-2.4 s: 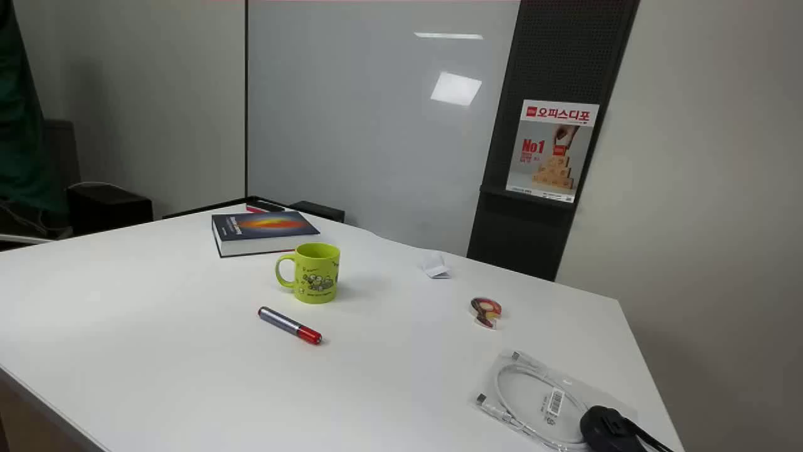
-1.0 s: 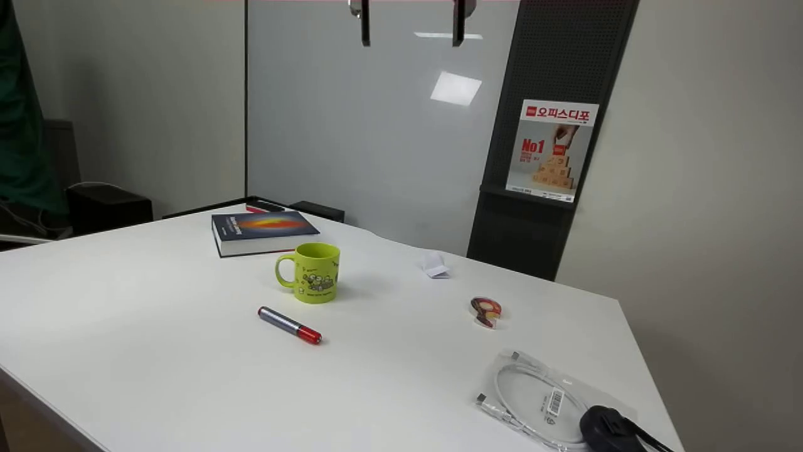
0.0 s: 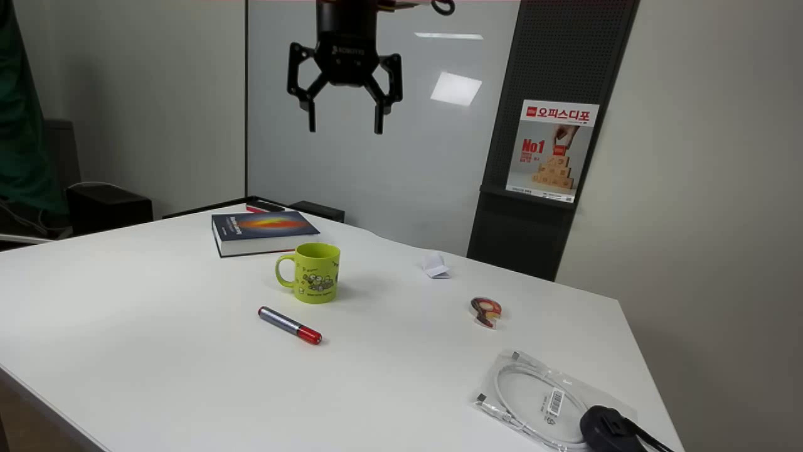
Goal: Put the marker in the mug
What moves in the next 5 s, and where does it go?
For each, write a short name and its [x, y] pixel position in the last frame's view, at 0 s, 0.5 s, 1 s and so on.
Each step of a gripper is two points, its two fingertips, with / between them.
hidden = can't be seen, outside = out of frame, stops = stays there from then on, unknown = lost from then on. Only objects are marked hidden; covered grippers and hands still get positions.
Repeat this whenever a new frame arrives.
black two-finger robot gripper: [312, 132]/[378, 134] [266, 170]/[331, 173] [250, 192]/[313, 191] [249, 218]/[310, 212] [236, 253]/[300, 242] [247, 266]/[306, 249] [248, 302]/[306, 280] [249, 313]/[307, 290] [251, 326]/[307, 303] [259, 329]/[308, 309] [274, 319]/[308, 304]

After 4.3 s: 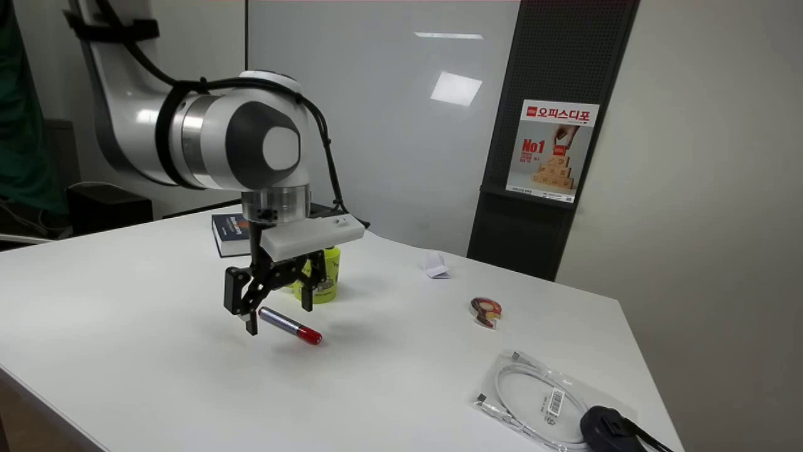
grey marker with red cap: [290, 325] [292, 315] [295, 305] [297, 290] [287, 212] [298, 193] [313, 209] [323, 223] [329, 230] [326, 236] [321, 251]
black two-finger robot gripper: [252, 334]/[307, 311] [267, 324]/[308, 306] [282, 313]/[308, 301] [295, 298]/[308, 291] [281, 216]/[300, 212] [290, 196]/[309, 195] [306, 211]/[323, 213] [316, 224]/[332, 227] [322, 231]/[337, 234] [319, 236]/[334, 238] [313, 239]/[336, 241]

